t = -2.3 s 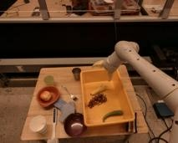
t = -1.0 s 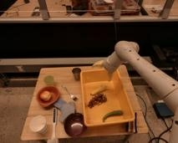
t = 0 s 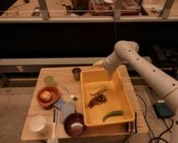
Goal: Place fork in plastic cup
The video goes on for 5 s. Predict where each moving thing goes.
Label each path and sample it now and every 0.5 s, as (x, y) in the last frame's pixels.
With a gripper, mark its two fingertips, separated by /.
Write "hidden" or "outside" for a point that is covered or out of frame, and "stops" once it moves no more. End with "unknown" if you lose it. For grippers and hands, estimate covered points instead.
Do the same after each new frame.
robot's right gripper: (107, 79)/(93, 68) (102, 75)/(84, 70) (101, 73)/(83, 70) (88, 66)/(70, 69) (85, 65)/(67, 70) (77, 72)/(61, 78) (69, 78)/(55, 87) (71, 82)/(57, 91) (75, 82)/(61, 90) (75, 82)/(61, 90) (76, 85)/(63, 93)

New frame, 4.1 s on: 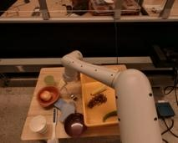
metal fork: (70, 94) (70, 94) (70, 94) (70, 94) (70, 94) (70, 94) (70, 94) (71, 94) (71, 93) (72, 85) (70, 79)
robot's right gripper: (74, 82)/(61, 90) (75, 83)/(61, 90) (76, 86)/(63, 93) (76, 86)/(63, 94) (74, 88)/(64, 94) (74, 88)/(64, 95) (73, 89)/(66, 94) (69, 91)/(67, 93) (70, 91)/(68, 92) (72, 85)/(70, 86) (71, 78)/(69, 79)

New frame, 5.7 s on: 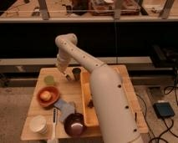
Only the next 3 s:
metal fork: (64, 73) (57, 72) (54, 73) (51, 75) (50, 78) stops
robot's right gripper: (63, 71)/(61, 72) (56, 70)/(54, 71) (53, 71)/(51, 72) (50, 73)/(48, 75) (49, 76)/(47, 78) (50, 77)/(48, 79) (53, 74)/(44, 82)

